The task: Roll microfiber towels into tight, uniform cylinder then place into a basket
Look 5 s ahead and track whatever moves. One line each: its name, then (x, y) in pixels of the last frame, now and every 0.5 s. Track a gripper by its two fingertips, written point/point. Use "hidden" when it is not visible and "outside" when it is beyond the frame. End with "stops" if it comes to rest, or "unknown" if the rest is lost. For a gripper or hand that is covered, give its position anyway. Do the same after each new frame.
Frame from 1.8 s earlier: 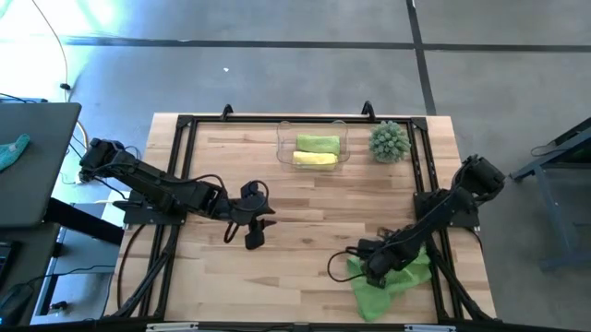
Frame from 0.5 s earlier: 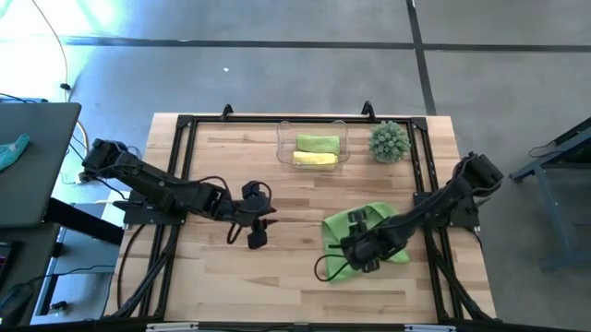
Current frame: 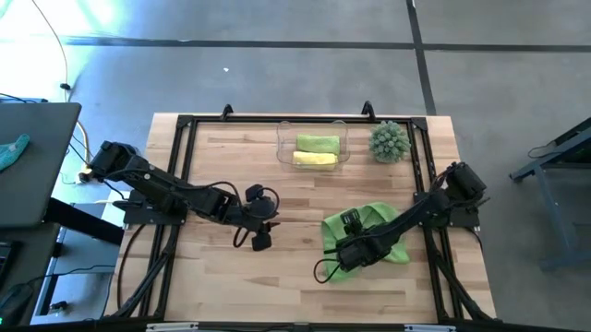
green microfiber towel: (362, 240) (361, 241) (352, 247) (346, 251) (346, 251) (344, 249) (341, 247) stops
robot's left gripper: (278, 215)/(280, 223) (282, 214)/(283, 223) (287, 218)/(286, 227) (303, 218)/(301, 229) (304, 217)/(304, 228) (302, 212)/(302, 222) (302, 216)/(302, 217) (298, 218)/(298, 218) (301, 216)/(301, 216) (296, 234)/(296, 234) (295, 239)/(295, 239)
robot's right gripper: (350, 237)/(347, 230) (343, 233)/(343, 233) (322, 229)/(322, 229) (307, 227)/(307, 227) (308, 220)/(308, 220) (303, 222)/(303, 222) (303, 223)/(303, 222) (316, 226)/(317, 219) (350, 221)/(351, 215) (351, 217)/(351, 210) (350, 213)/(350, 207)

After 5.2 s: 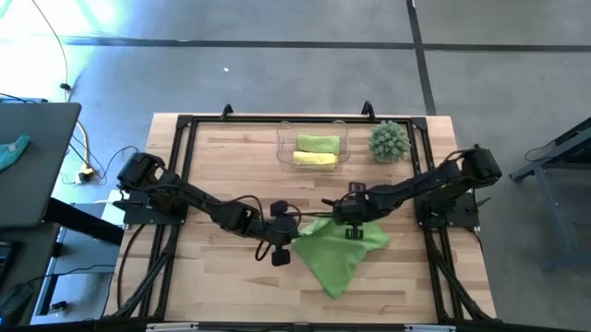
robot's right gripper: (348, 215)/(348, 209) (341, 221)/(342, 214) (331, 216)/(332, 209) (364, 211)/(366, 204) (352, 224)/(353, 217) (346, 221)/(349, 212) (347, 218)/(347, 216) (348, 219)/(349, 218) (347, 216)/(349, 212) (342, 217)/(345, 210) (342, 215)/(345, 209)

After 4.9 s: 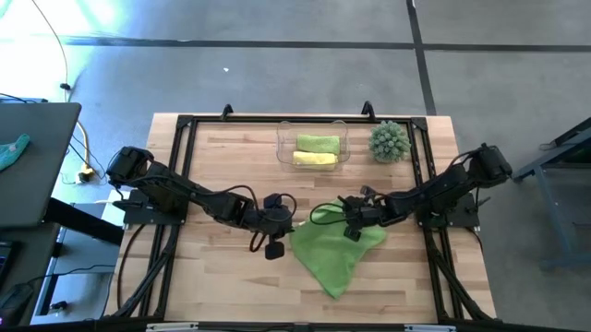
green microfiber towel: (337, 244) (337, 244) (335, 243) (314, 219) (300, 187) (298, 218) (295, 213) (295, 180) (294, 177) (294, 188) (297, 166)
robot's left gripper: (294, 231)/(294, 231) (294, 231)/(294, 231) (294, 227)/(294, 227) (276, 190)/(276, 190) (266, 179)/(266, 179) (260, 169)/(260, 169) (263, 184)/(263, 184) (258, 148)/(258, 148) (259, 159)/(259, 160) (253, 146)/(253, 146) (257, 159)/(257, 159)
robot's right gripper: (342, 215)/(345, 209) (344, 208)/(347, 202) (348, 207)/(348, 207) (347, 181)/(347, 181) (340, 172)/(340, 172) (341, 166)/(341, 166) (338, 171)/(338, 171) (339, 145)/(339, 145) (338, 152)/(338, 152) (342, 143)/(342, 143) (342, 150)/(342, 150)

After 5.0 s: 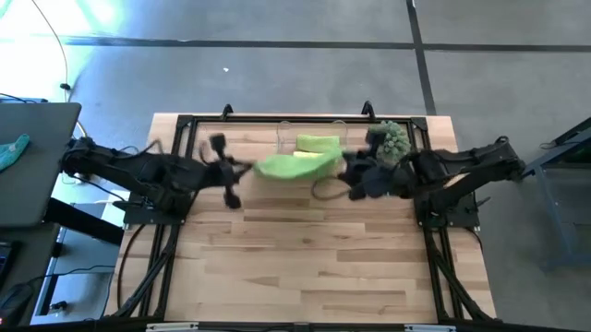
green microfiber towel: (297, 166) (296, 222) (297, 240) (297, 240) (298, 234) (298, 227) stops
robot's left gripper: (257, 159)/(257, 159) (267, 245)/(267, 245) (269, 291)/(269, 291) (265, 281)/(265, 281) (263, 246)/(263, 246) (261, 219)/(261, 219) (258, 217)/(258, 217) (256, 209)/(256, 209) stops
robot's right gripper: (342, 150)/(342, 150) (336, 238)/(336, 238) (339, 258)/(339, 258) (334, 263)/(334, 263) (327, 226)/(327, 226) (330, 206)/(330, 206) (331, 202)/(331, 202) (326, 195)/(326, 195) (329, 196)/(329, 196) (331, 196)/(333, 188) (328, 215)/(330, 208)

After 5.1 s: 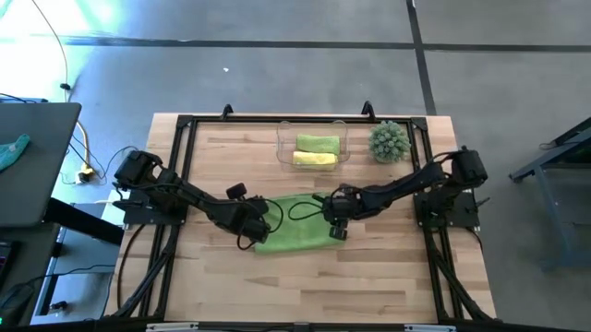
robot's left gripper: (256, 206)/(256, 206) (252, 205)/(255, 212) (264, 216)/(263, 222) (265, 227)/(265, 234) (287, 258)/(288, 265) (273, 232)/(273, 237) (273, 242)/(274, 247) (289, 266)/(289, 271) (281, 275)/(279, 281) (284, 260)/(279, 269) (285, 258)/(278, 268)
robot's right gripper: (329, 217)/(331, 210) (330, 219)/(333, 212) (325, 242)/(329, 235) (326, 236)/(330, 229) (328, 210)/(332, 204) (304, 233)/(308, 227) (313, 228)/(318, 221) (320, 220)/(324, 213) (336, 266)/(334, 257) stops

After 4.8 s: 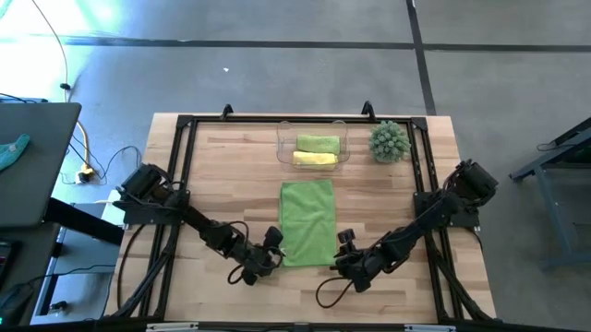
robot's left gripper: (285, 256)/(279, 266) (284, 258)/(279, 268) (281, 263)/(279, 266) (281, 264)/(280, 266) (281, 271)/(280, 273) (284, 269)/(283, 272) (277, 253)/(277, 253) (275, 247)/(275, 248) (275, 248)/(275, 248) (274, 248)/(274, 248) (271, 247)/(272, 254)
robot's right gripper: (336, 266)/(334, 258) (335, 265)/(333, 257) (335, 270)/(332, 259) (331, 271)/(329, 263) (329, 266)/(329, 266) (324, 262)/(324, 261) (323, 249)/(323, 249) (322, 242)/(322, 240) (324, 248)/(324, 240) (317, 252)/(317, 245) (318, 251)/(318, 244)

